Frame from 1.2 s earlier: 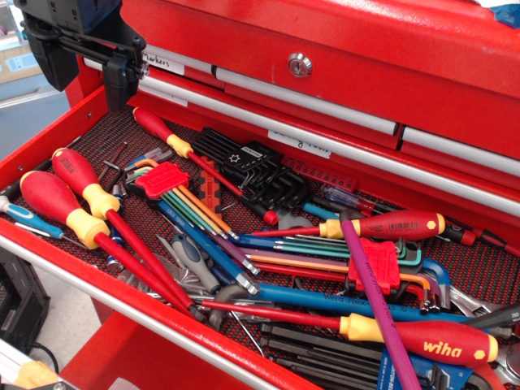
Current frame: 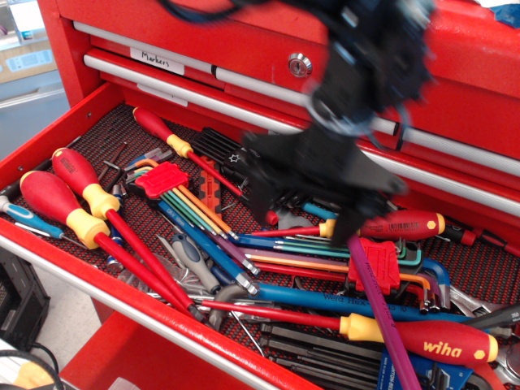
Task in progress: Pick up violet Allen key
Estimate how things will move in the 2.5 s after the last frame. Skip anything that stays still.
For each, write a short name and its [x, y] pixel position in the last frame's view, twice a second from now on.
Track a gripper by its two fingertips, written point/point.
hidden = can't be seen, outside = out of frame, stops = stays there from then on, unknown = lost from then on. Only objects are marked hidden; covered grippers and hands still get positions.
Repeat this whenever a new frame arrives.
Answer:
violet Allen key: [379, 305] [379, 305] [379, 305] [351, 276] [324, 247] [302, 224]
black robot gripper: [259, 223]/[339, 246] [315, 273]/[390, 286] [327, 297]/[396, 306] [311, 270]/[367, 276] [296, 242]/[338, 245] [284, 219]/[315, 221]

